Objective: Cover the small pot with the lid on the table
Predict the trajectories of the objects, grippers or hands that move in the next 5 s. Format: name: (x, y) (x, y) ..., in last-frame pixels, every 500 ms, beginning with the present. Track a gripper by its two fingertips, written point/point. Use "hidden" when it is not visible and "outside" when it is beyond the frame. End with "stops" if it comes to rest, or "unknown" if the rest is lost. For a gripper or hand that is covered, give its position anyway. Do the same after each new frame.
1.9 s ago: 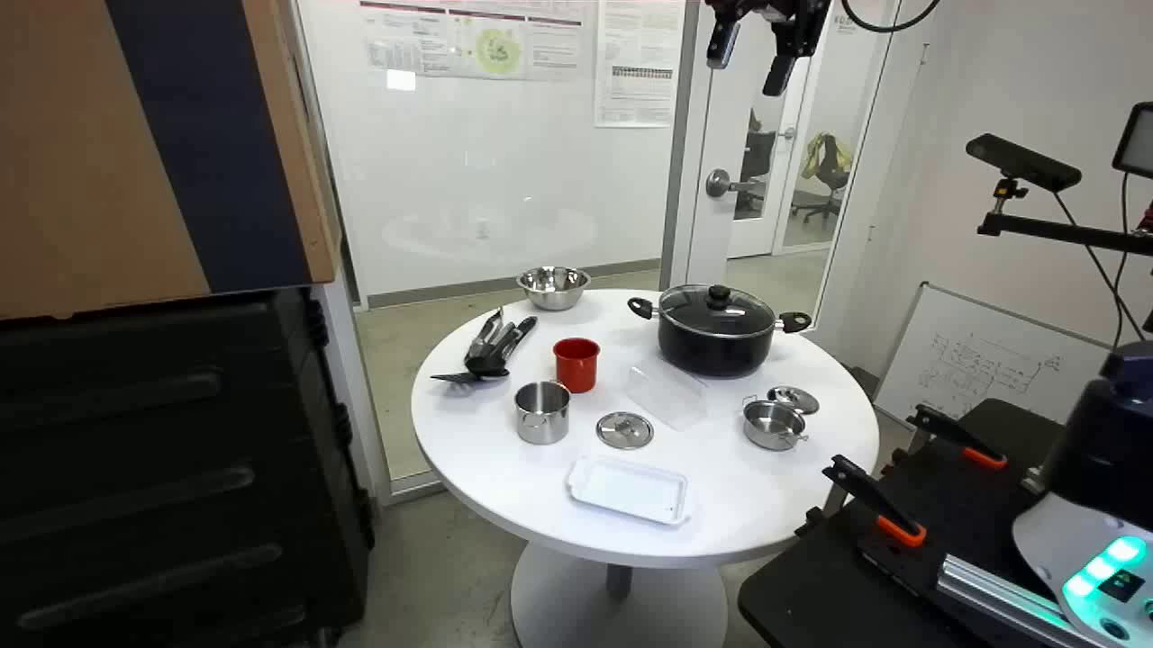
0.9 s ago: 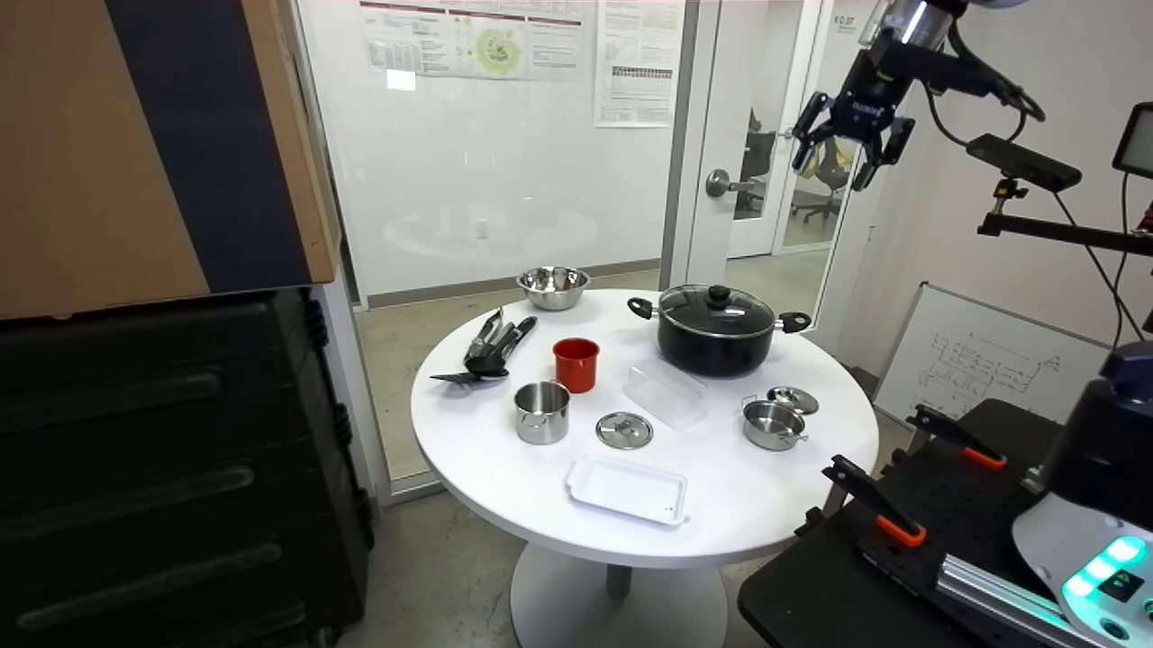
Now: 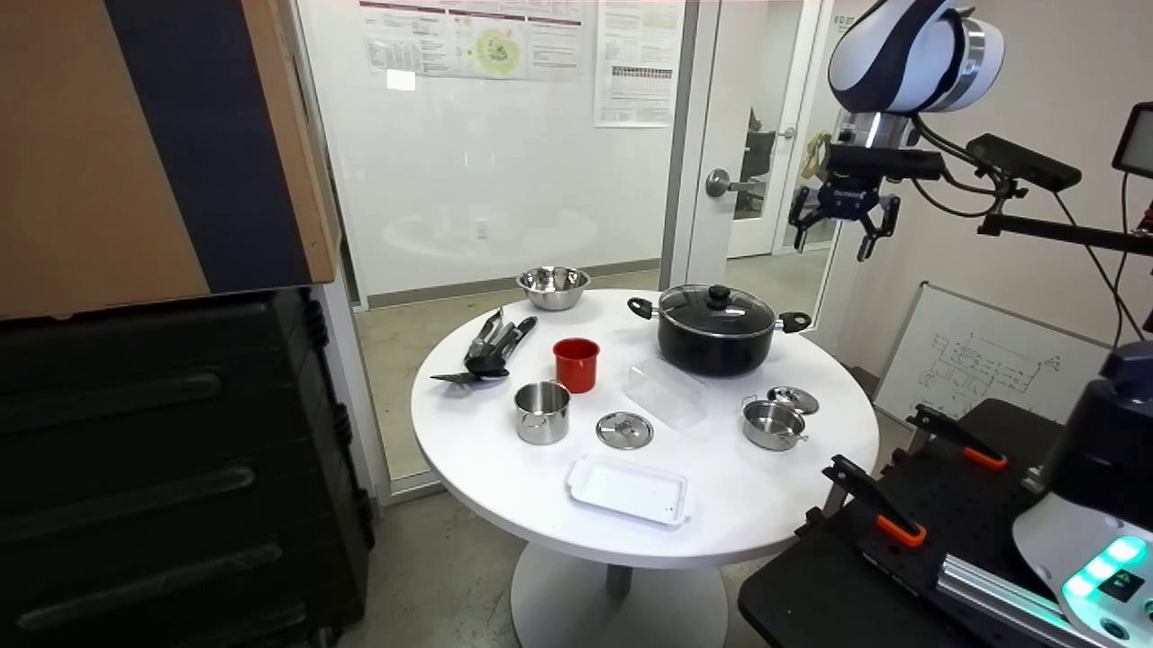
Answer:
gripper: (857, 260)/(801, 253) (854, 292)/(800, 285) (860, 339)/(808, 335) (852, 362)/(801, 362) (848, 368)/(798, 369) (849, 373)/(799, 374) (838, 382)/(788, 382) (837, 383)/(788, 382) (831, 390)/(782, 388) (821, 394)/(794, 393) (809, 393)/(805, 393)

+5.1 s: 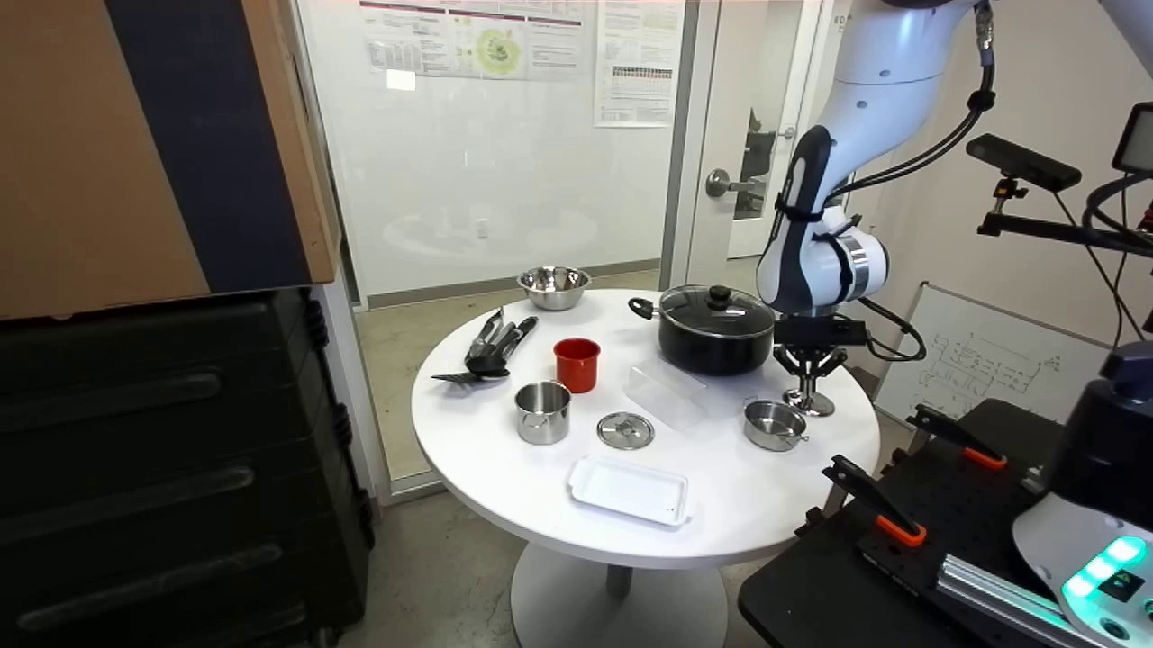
gripper: (808, 392)/(806, 392) (810, 380)/(808, 379) (830, 378)/(799, 376) (845, 388)/(795, 387) (837, 397)/(806, 396) (825, 397)/(815, 396) (821, 391)/(812, 390) (817, 377)/(808, 376) (813, 373)/(804, 373) (810, 378)/(801, 379) (804, 397)/(795, 399)

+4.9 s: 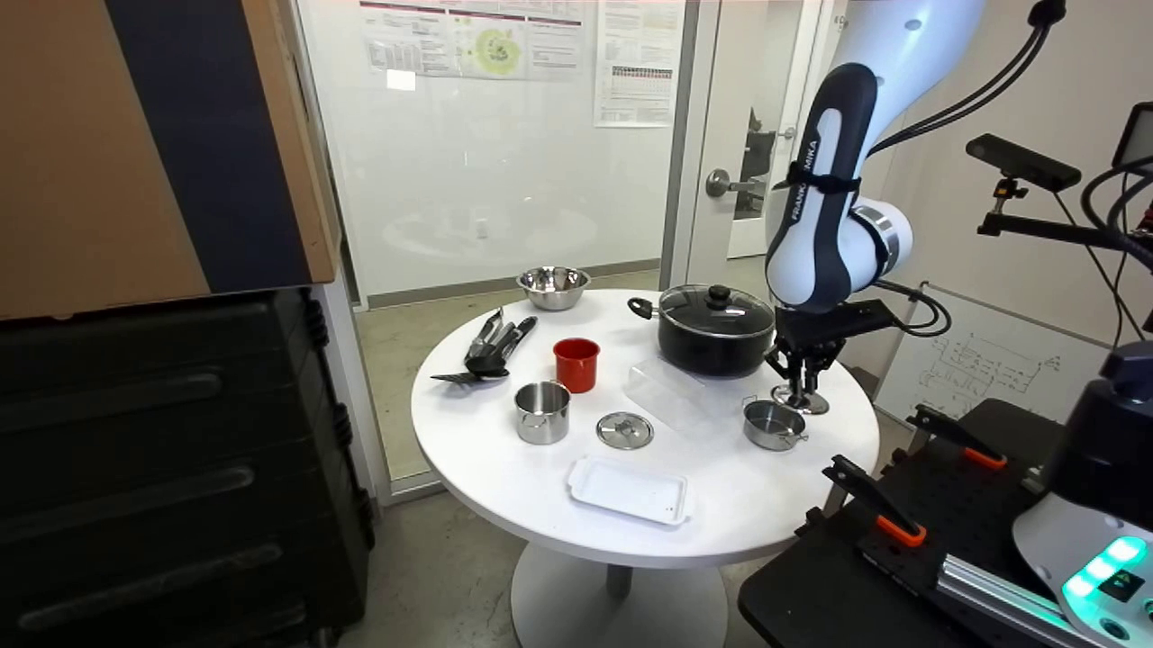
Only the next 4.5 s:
small steel lid: (800, 400) (793, 410) (791, 410) (782, 409) (778, 414) stops
gripper: (806, 391)/(797, 394) (797, 402)/(788, 405) (796, 401)/(787, 404) (788, 400)/(779, 403) (784, 405)/(775, 408) (782, 407)/(773, 410) (781, 408)/(771, 410) (777, 412)/(768, 415) (782, 409)/(758, 416) (798, 392)/(749, 404)

